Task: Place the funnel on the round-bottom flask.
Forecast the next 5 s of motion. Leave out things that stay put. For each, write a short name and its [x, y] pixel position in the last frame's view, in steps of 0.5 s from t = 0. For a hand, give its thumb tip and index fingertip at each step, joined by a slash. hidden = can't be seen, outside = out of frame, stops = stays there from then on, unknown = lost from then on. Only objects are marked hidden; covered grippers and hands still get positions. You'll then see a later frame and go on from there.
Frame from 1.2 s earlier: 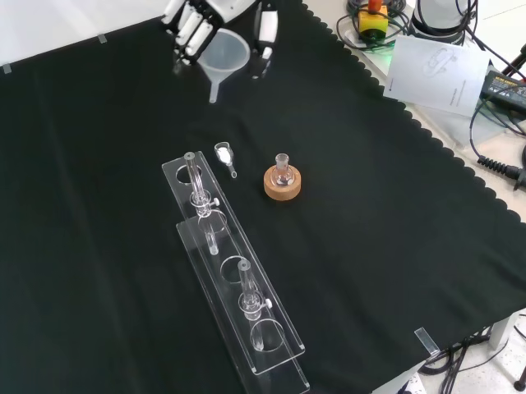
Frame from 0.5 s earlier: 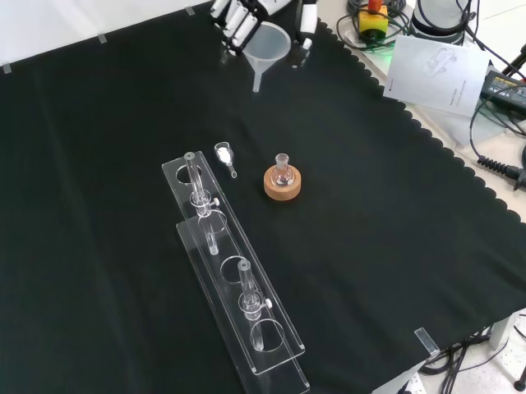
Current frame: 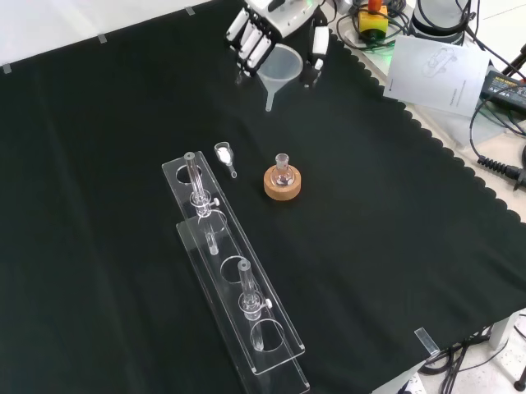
translucent plastic funnel: [278, 70] [280, 92] [285, 103] [286, 111] [287, 114] [287, 119] [287, 122] [287, 123] [286, 123] [284, 125] [284, 130]
white five-fingered robot hand: [307, 85]/[245, 79] [307, 105]/[247, 104] [314, 116]/[254, 117] [314, 123]/[256, 125] [314, 126]/[256, 129] [314, 130]/[256, 133] [314, 132]/[256, 136] [314, 133]/[256, 136] [313, 134]/[255, 137] [311, 135]/[253, 139] [310, 141]/[254, 145]

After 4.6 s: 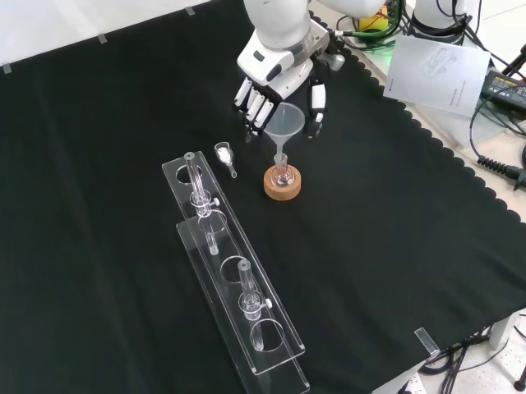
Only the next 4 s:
translucent plastic funnel: [284, 125] [284, 131] [285, 136] [285, 137] [285, 138] [283, 141] stops
white five-fingered robot hand: [310, 136]/[252, 139] [310, 142]/[254, 146] [312, 147]/[256, 151] [312, 147]/[256, 152] [310, 148]/[254, 153] [311, 147]/[253, 154] [316, 146]/[252, 153] [322, 138]/[252, 144] [318, 111]/[247, 110]

